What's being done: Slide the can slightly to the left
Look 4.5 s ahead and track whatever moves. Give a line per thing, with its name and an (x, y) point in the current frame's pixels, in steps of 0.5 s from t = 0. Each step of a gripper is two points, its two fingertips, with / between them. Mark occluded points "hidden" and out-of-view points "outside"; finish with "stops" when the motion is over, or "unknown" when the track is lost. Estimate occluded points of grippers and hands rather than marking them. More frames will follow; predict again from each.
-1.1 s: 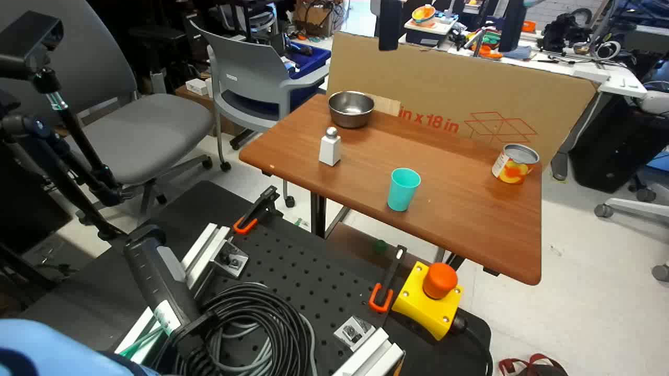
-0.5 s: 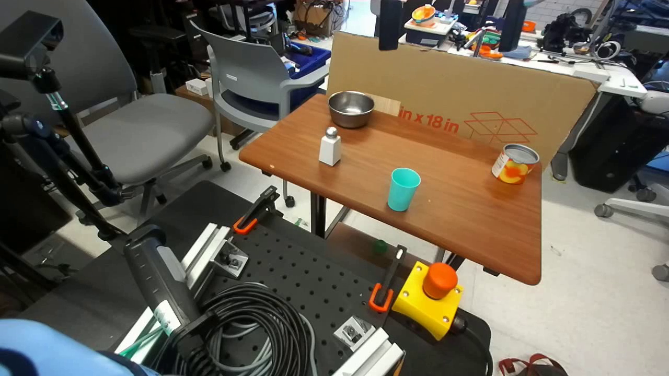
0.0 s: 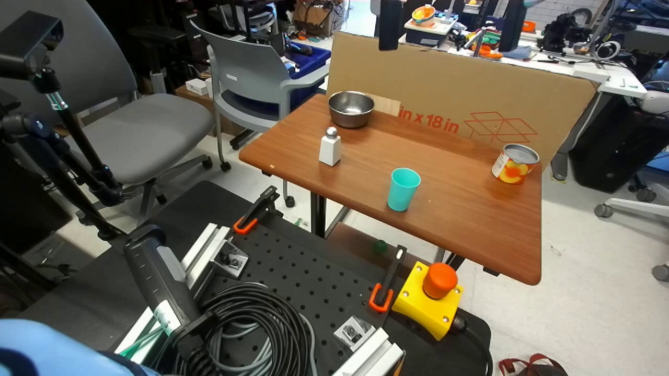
orange-labeled tin can: (515, 164) (515, 164) (515, 164) (515, 164) (515, 164) (515, 164) (515, 164) (494, 158) (470, 152) (457, 148)
gripper: (507, 51)/(396, 51) (525, 74)/(429, 63) (587, 122)/(502, 103) (654, 162)/(574, 141) (668, 201)/(597, 179) (635, 183)/(584, 167) (599, 185)/(559, 173) (535, 177)/(502, 166) (463, 142)/(433, 134) (465, 132)/(429, 123)

